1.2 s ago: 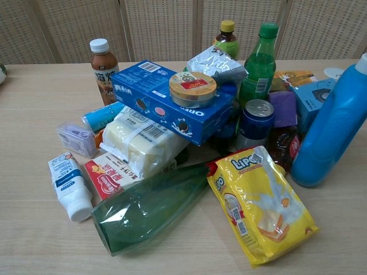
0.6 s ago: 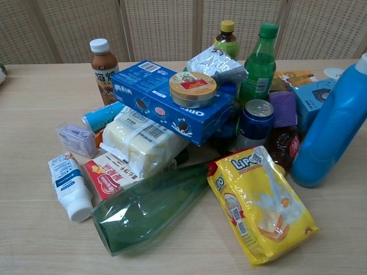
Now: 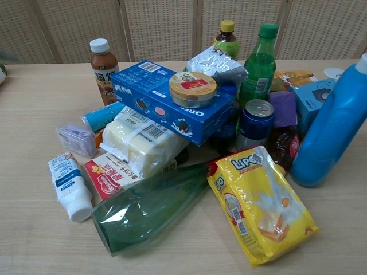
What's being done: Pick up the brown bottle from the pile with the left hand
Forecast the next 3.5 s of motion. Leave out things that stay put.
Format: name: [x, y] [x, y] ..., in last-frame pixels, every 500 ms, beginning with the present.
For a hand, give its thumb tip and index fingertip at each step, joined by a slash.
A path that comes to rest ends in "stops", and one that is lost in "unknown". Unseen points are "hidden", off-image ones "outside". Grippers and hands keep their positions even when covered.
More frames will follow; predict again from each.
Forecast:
brown bottle with white cap: [106, 74] [106, 74] [106, 74] [106, 74] [108, 74] [109, 69] [99, 37] [93, 0]
five-fingered robot hand: [17, 60]/[3, 0] [68, 61]/[63, 2] [81, 74]/[62, 20] [102, 85]/[80, 37] [114, 78]/[90, 36] [121, 65]/[100, 31] [119, 56]/[95, 24] outside

